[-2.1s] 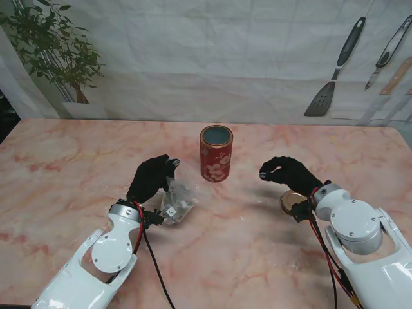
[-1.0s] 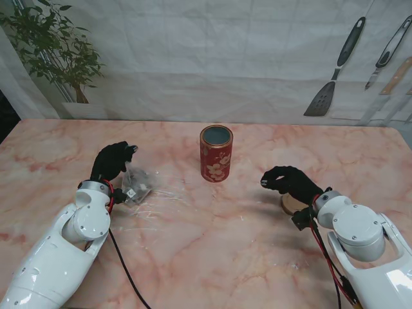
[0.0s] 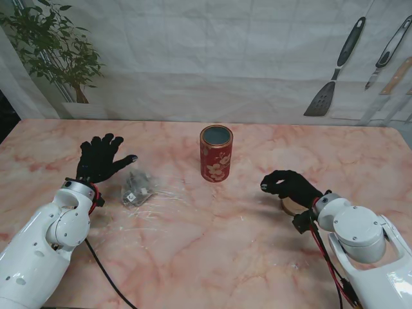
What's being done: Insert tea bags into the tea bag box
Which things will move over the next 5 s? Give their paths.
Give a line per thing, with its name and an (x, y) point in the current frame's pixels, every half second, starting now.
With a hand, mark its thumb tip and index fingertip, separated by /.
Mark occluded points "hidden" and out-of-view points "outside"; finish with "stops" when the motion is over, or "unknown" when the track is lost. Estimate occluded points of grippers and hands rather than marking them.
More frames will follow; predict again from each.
left robot hand: (135, 158)/(120, 139) (149, 165)/(140, 136) (160, 189)/(152, 161) (168, 207)/(162, 180) (170, 209)/(165, 182) (172, 210)/(168, 183) stops
right robot hand: (263, 187)/(263, 183) (266, 189)/(266, 185) (273, 197)/(275, 188) (281, 204)/(284, 189) (286, 213)/(287, 189) (283, 214)/(284, 182) (280, 213)/(276, 177) (283, 212)/(271, 177) (285, 213)/(271, 178) (286, 214)/(272, 181) (287, 215)/(273, 183)

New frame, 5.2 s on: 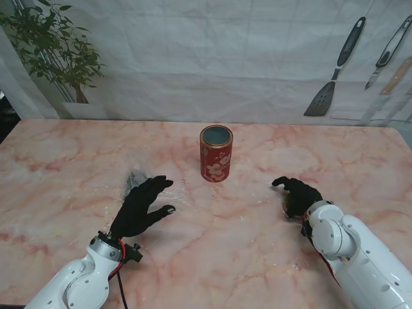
round gold lid: (296, 205) (297, 205) (298, 208) (297, 212) (298, 214) (298, 214) (301, 213) (303, 211) (298, 203) (291, 185) (278, 166)
right robot hand: (287, 215)/(274, 184) (287, 216)/(276, 184) (289, 214)/(278, 182) (291, 209)/(280, 179) (292, 209)/(283, 189) (292, 206)/(288, 199) (294, 204)/(289, 197) (297, 198)/(291, 191) (294, 188)/(289, 179) (290, 171)/(286, 162) (280, 153)/(275, 144)

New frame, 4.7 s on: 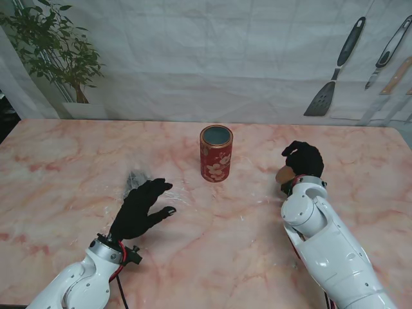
round gold lid: (288, 176) (272, 159) (257, 144) (244, 132) (233, 127) (227, 125) (218, 125) (213, 126) (211, 127) (209, 128) (214, 129)
left robot hand: (174, 211)/(171, 185) (171, 214)/(166, 190) (169, 216)/(162, 193) (167, 217)/(159, 195) (166, 218)/(157, 196) (165, 218)/(156, 197) (163, 218)/(154, 197) stops
right robot hand: (288, 164)/(284, 154) (275, 145)/(270, 137) (261, 130)/(256, 122) (248, 118)/(243, 111) (237, 113)/(233, 105) (230, 111)/(225, 103) (220, 111)/(215, 104) (215, 112)/(210, 104) (212, 113)/(207, 106) (210, 114)/(205, 107) (215, 115)/(210, 108)

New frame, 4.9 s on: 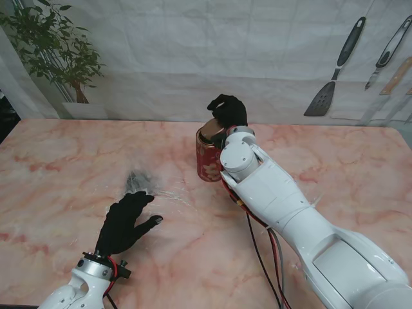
right robot hand: (214, 115)/(209, 108) (217, 115)/(212, 108) (215, 113)/(210, 107) (214, 112)/(214, 104) (213, 113)/(216, 103) (215, 115)/(216, 104) (219, 118)/(216, 106) (217, 117)/(213, 106) (215, 116)/(210, 105) (215, 116)/(210, 105) (218, 115)/(214, 105)

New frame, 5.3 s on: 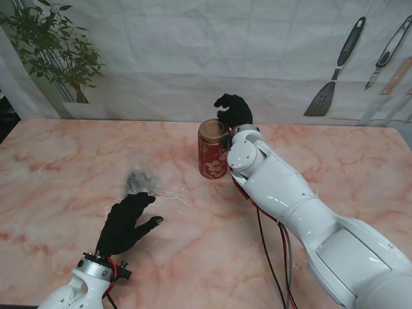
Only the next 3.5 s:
left robot hand: (162, 220)/(153, 199) (162, 220)/(154, 199) (162, 220)/(154, 199) (159, 217)/(153, 195) (160, 211)/(159, 188) (162, 208)/(162, 183) (163, 211)/(163, 183) (164, 217)/(165, 188)
right robot hand: (219, 115)/(216, 105) (214, 114)/(218, 101) (213, 113)/(219, 96) (223, 117)/(230, 94) (247, 143)/(251, 116) (260, 177)/(263, 147) (263, 209)/(265, 176) (264, 223)/(266, 190)

